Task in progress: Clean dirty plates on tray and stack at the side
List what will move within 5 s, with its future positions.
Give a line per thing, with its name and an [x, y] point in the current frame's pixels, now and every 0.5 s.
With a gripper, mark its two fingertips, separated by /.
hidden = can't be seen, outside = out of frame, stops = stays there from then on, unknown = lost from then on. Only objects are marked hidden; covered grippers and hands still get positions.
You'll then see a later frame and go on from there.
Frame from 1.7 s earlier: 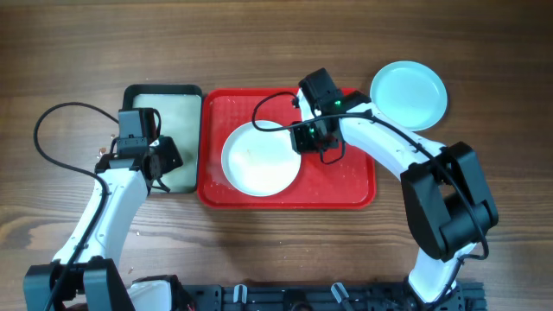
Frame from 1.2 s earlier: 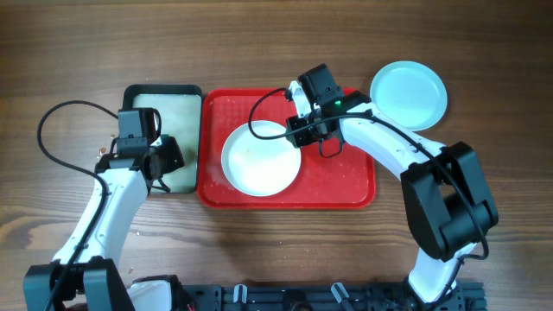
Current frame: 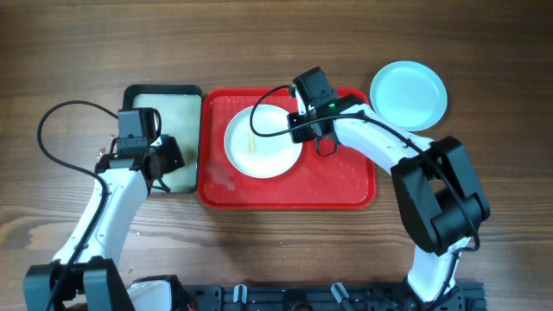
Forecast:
green and yellow sponge: [167, 153] [167, 153] [167, 153] [167, 153] [167, 153] [167, 153] [167, 153] [167, 153] [167, 153] [184, 146] [205, 137]
robot's left gripper: [164, 160]/[164, 160] [164, 160]/[164, 160] [164, 160]/[164, 160] [164, 160]/[164, 160] [164, 160]/[164, 160] [164, 160]/[164, 160] [164, 160]/[164, 160] [164, 160]/[164, 160] [164, 160]/[164, 160] [155, 140]/[155, 140] [164, 124]/[164, 124]
robot's right gripper: [299, 128]/[300, 128] [298, 134]/[308, 132] [299, 141]/[311, 138] [299, 143]/[312, 139] [300, 143]/[312, 140] [304, 143]/[307, 143] [303, 143]/[308, 142] [302, 142]/[307, 141] [302, 142]/[303, 142] [301, 141]/[301, 141] [297, 139]/[298, 139]

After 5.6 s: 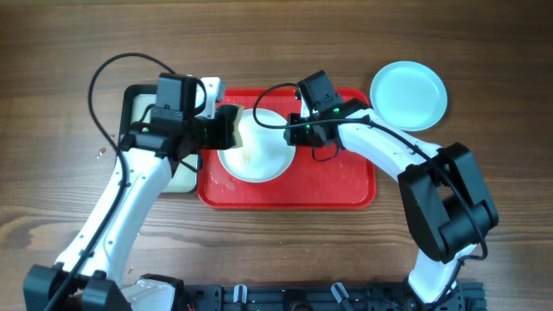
green and yellow sponge: [231, 126] [241, 138] [238, 141] [240, 146] [242, 151] [247, 150] [253, 145] [245, 135] [236, 145] [247, 148] [258, 150]
robot's left gripper: [227, 126]/[228, 126] [239, 137]/[239, 137] [237, 143]/[237, 143] [233, 148]/[233, 148] [240, 156]/[240, 156] [243, 155]/[243, 155] [260, 151]/[260, 151] [244, 131]/[244, 131] [235, 147]/[235, 147] [238, 159]/[238, 159] [270, 153]/[270, 153]

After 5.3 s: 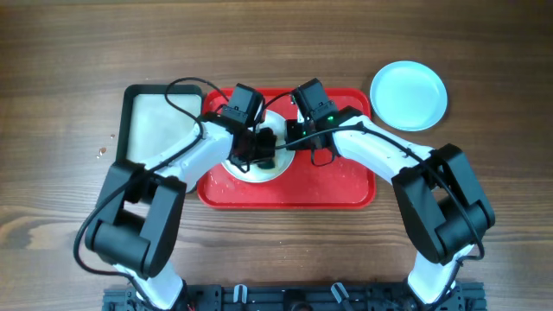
white plate: [257, 145] [256, 145] [256, 144] [256, 145] [256, 144] [256, 144] [256, 144] [256, 144] [255, 133] [232, 105] [186, 81]
green and yellow sponge: [265, 152] [245, 141] [247, 138] [271, 145] [238, 132] [187, 129] [170, 141] [170, 147] stops
robot's left gripper: [266, 157]/[266, 157] [239, 140]/[239, 140] [242, 144]/[242, 143] [277, 150]/[277, 150] [250, 139]/[250, 139] [171, 131]/[171, 131] [164, 148]/[167, 147] [135, 124]/[172, 115] [115, 115]/[160, 102] stops
robot's right gripper: [293, 137]/[293, 137] [293, 137]/[293, 137] [293, 137]/[293, 137] [293, 137]/[293, 137] [293, 137]/[294, 137] [293, 137]/[293, 137] [293, 136]/[293, 136] [290, 136]/[296, 136] [293, 137]/[293, 137] [281, 80]/[281, 80] [220, 81]/[221, 80]

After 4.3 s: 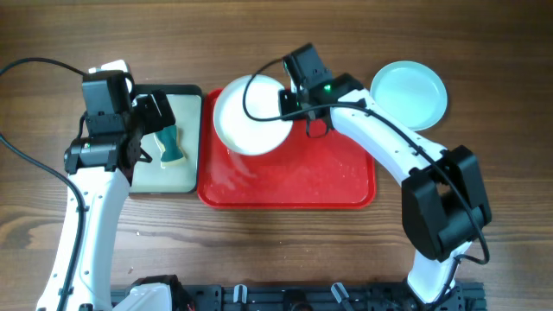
white plate: [253, 115] [201, 91] [170, 65] [148, 69] [144, 71] [144, 72] [144, 72] [180, 95] [237, 99] [366, 63] [424, 76]
robot's right gripper: [290, 103]/[290, 103] [248, 68]/[248, 68] [207, 52]/[208, 52] [171, 51]/[172, 51] [171, 50]/[171, 50] [171, 50]/[171, 50] [171, 50]/[171, 50] [209, 70]/[209, 69] [269, 69]/[269, 69] [434, 50]/[434, 51] [463, 87]/[464, 87]

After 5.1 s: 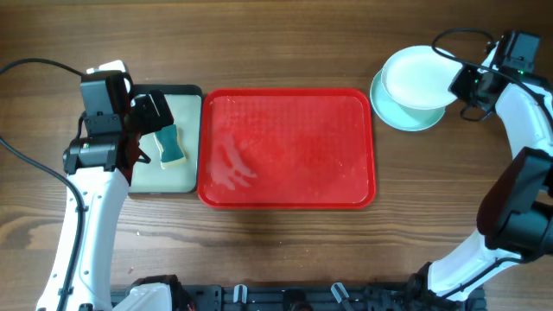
white plate: [422, 78] [409, 95] stops
robot's right gripper: [461, 88]/[461, 88] [432, 85]/[457, 97] [371, 91]/[408, 90] [371, 88]/[408, 87] [377, 77]/[416, 74] [442, 54]/[513, 41] [461, 162]/[546, 147] [423, 161]/[493, 147] [417, 148]/[467, 148] [398, 158]/[446, 156] [397, 159]/[445, 155]

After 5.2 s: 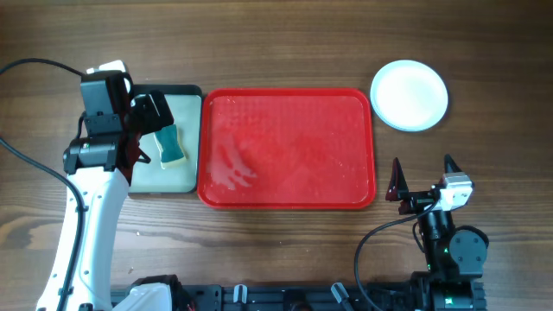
robot's left gripper: [113, 116]/[157, 103] [112, 116]/[157, 102] [65, 120]/[125, 100] [74, 207]/[137, 187] [102, 208]/[157, 192] [93, 154]/[151, 144] [110, 155]/[160, 146] [118, 158]/[165, 149] [133, 172]/[178, 162] stops

